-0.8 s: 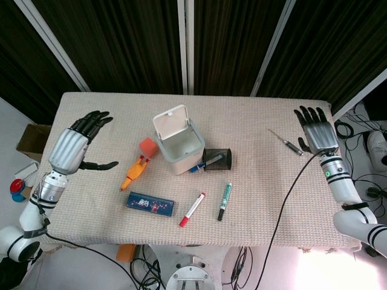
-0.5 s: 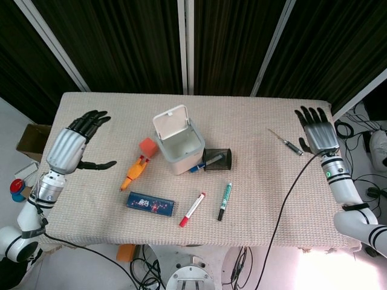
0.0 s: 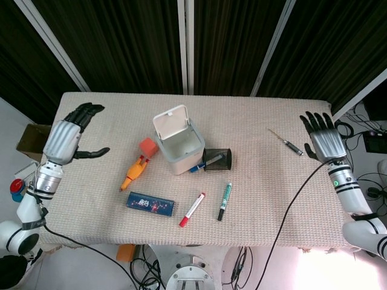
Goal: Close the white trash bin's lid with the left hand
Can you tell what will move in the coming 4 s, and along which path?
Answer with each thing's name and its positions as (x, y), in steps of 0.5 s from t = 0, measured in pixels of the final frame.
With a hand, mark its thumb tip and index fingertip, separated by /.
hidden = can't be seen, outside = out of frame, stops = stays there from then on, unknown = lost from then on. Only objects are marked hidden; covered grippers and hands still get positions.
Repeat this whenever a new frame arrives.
left robot hand: (109, 149)/(104, 108) (108, 100)/(105, 89) (142, 97)/(139, 91) (163, 110)/(159, 96) (173, 123)/(172, 104) (181, 153)/(182, 122) (183, 175)/(189, 138) stops
right robot hand: (305, 144)/(300, 116) (323, 167)/(316, 140) (326, 180)/(319, 153) (333, 181)/(328, 153) stops

